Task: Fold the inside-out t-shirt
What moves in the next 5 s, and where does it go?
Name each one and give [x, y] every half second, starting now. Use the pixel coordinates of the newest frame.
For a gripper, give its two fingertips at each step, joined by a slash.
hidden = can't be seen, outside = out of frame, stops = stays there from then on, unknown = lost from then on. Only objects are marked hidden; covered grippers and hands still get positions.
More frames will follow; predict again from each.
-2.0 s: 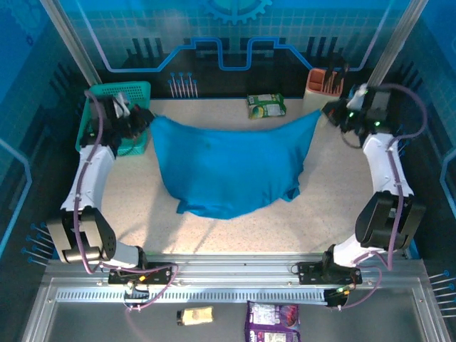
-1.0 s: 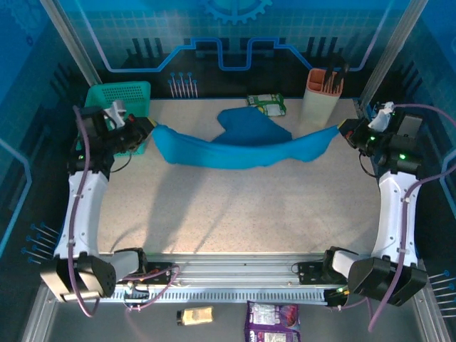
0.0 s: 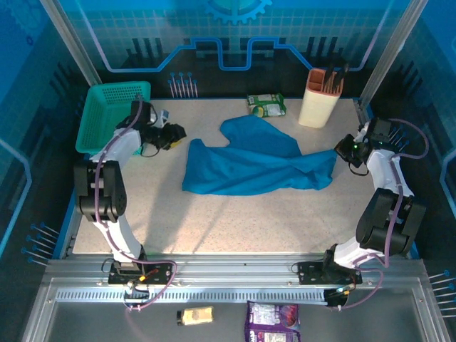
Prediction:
blue t-shirt: [256, 162] [256, 162] [256, 162] [256, 162] [257, 161] [258, 157] [256, 141] [253, 119] [270, 125] [267, 133] [248, 139]
robot's left gripper: [181, 141]/[187, 136] [187, 169]/[193, 164] [185, 166]/[191, 162] [190, 168]/[195, 165] [191, 160]/[192, 160] [188, 151]/[188, 151] [157, 92]/[157, 92] [158, 90]/[158, 90] [139, 68]/[139, 68] [131, 71]/[131, 71] [103, 73]/[104, 73]
robot's right gripper: [336, 150]/[336, 150] [335, 151]/[335, 151] [334, 151]/[334, 151] [334, 151]/[334, 151] [334, 151]/[334, 151] [335, 148]/[335, 149] [352, 109]/[352, 109] [398, 51]/[399, 52] [370, 81]/[370, 81] [403, 61]/[404, 61] [434, 59]/[435, 59]

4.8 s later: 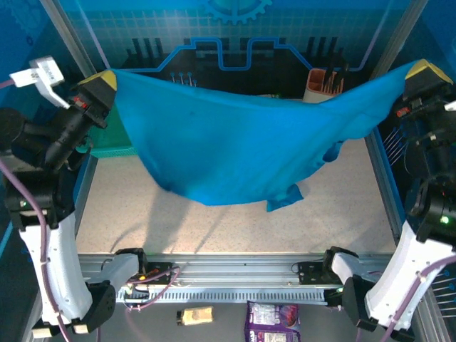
blue t-shirt: [246, 139] [251, 140] [253, 105] [249, 77] [244, 137] [242, 164] [242, 166] [242, 167] [241, 168] [240, 170] [242, 175]
robot's left gripper: [110, 73]/[110, 73] [128, 62]/[128, 62] [140, 30]/[140, 30] [141, 59]/[141, 58] [165, 193]/[165, 193] [160, 209]/[161, 207] [161, 203]/[164, 198] [184, 202]/[189, 198] [182, 200]/[187, 195] [184, 195]/[190, 191] [185, 205]/[191, 202]
robot's right gripper: [422, 61]/[422, 61] [405, 40]/[406, 40] [364, 11]/[364, 11] [350, 63]/[350, 63] [310, 185]/[311, 185] [321, 207]/[321, 208] [305, 197]/[315, 203] [267, 212]/[286, 213] [260, 221]/[279, 222] [263, 197]/[280, 203] [279, 193]/[294, 203]

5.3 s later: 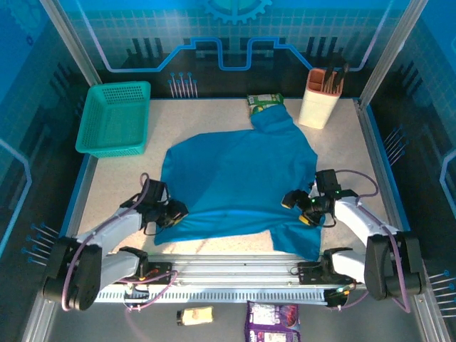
robot's left gripper: [182, 217]/[187, 213] [172, 172]/[177, 168] [173, 139]/[179, 138] [180, 145]/[183, 145] [189, 145]/[189, 145] [207, 167]/[216, 168] [204, 171]/[213, 171] [207, 172]/[208, 172] [197, 186]/[203, 186] [204, 163]/[212, 163] [200, 176]/[209, 178]
robot's right gripper: [284, 204]/[299, 217] [281, 177]/[295, 187] [277, 175]/[292, 183] [277, 176]/[291, 184] [277, 174]/[291, 183] [277, 175]/[291, 182] [277, 175]/[291, 182] [276, 174]/[291, 182] [272, 176]/[286, 183] stops

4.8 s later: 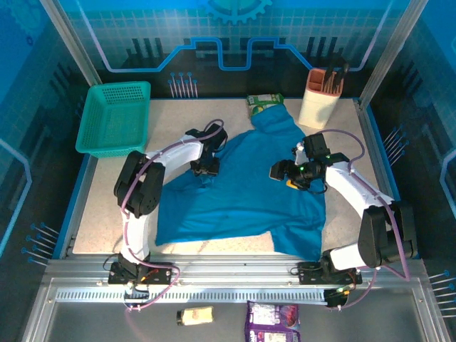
blue t-shirt: [252, 188] [252, 188] [252, 188] [252, 188] [251, 188] [251, 187] [251, 187] [251, 187] [249, 185] [247, 183] [245, 181]
robot's left gripper: [202, 173]/[210, 174] [200, 182]/[205, 182] [204, 180]/[205, 180] [203, 177]/[204, 177] [193, 183]/[194, 183] [188, 182]/[197, 181] [198, 180]/[205, 178] [199, 179]/[201, 179] [175, 140]/[175, 140] [160, 119]/[169, 116] [187, 160]/[194, 159]
robot's right gripper: [272, 176]/[286, 183] [250, 169]/[261, 173] [219, 160]/[227, 164] [224, 162]/[225, 163] [225, 162]/[225, 162] [227, 159]/[227, 159] [227, 159]/[228, 159] [227, 159]/[227, 159] [229, 153]/[235, 157] [253, 169]/[260, 173] [276, 154]/[284, 158]

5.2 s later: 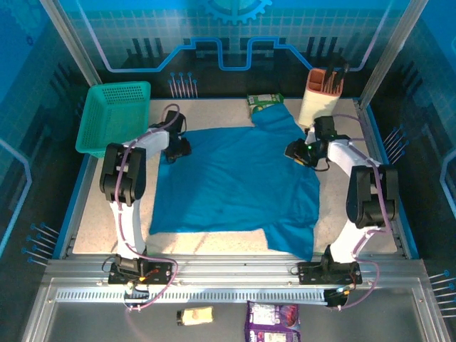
blue t-shirt: [240, 178] [239, 177] [239, 177] [239, 177] [239, 177] [239, 177] [239, 177] [239, 176] [240, 170] [242, 165] [242, 165]
robot's left gripper: [178, 156]/[186, 154] [181, 149]/[189, 146] [186, 162]/[196, 158] [176, 182]/[186, 177] [159, 205]/[168, 197] [145, 239]/[153, 229] [147, 234]/[152, 226] [153, 225]/[153, 225] [151, 198]/[151, 198] [151, 180]/[151, 180] [149, 178]/[153, 175]
robot's right gripper: [286, 155]/[295, 160] [293, 187]/[303, 193] [294, 226]/[303, 230] [270, 249]/[281, 245] [266, 249]/[272, 247] [269, 245]/[270, 245] [271, 245]/[272, 245] [275, 237]/[275, 237] [276, 201]/[276, 201] [270, 182]/[271, 181] [263, 181]/[273, 177]

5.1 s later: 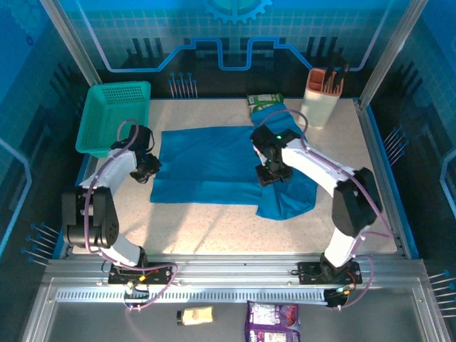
blue t-shirt: [242, 165] [242, 165] [242, 165] [240, 163] [240, 163] [239, 162] [239, 162] [239, 162] [240, 164] [241, 168] [241, 175]
robot's left gripper: [147, 175]/[152, 172] [174, 185]/[178, 183] [169, 199]/[172, 197] [168, 198]/[171, 196] [168, 198]/[171, 196] [167, 197]/[170, 196] [166, 197]/[169, 196] [162, 198]/[165, 197] [160, 200]/[163, 197] [163, 192]/[166, 189] [168, 204]/[172, 201]
robot's right gripper: [266, 183]/[276, 179] [259, 220]/[269, 213] [257, 221]/[263, 216] [269, 199]/[269, 199] [294, 171]/[294, 171] [306, 167]/[306, 166] [305, 165]/[315, 165] [293, 184]/[305, 188] [306, 195]/[314, 201] [283, 175]/[295, 179] [289, 194]/[303, 204]

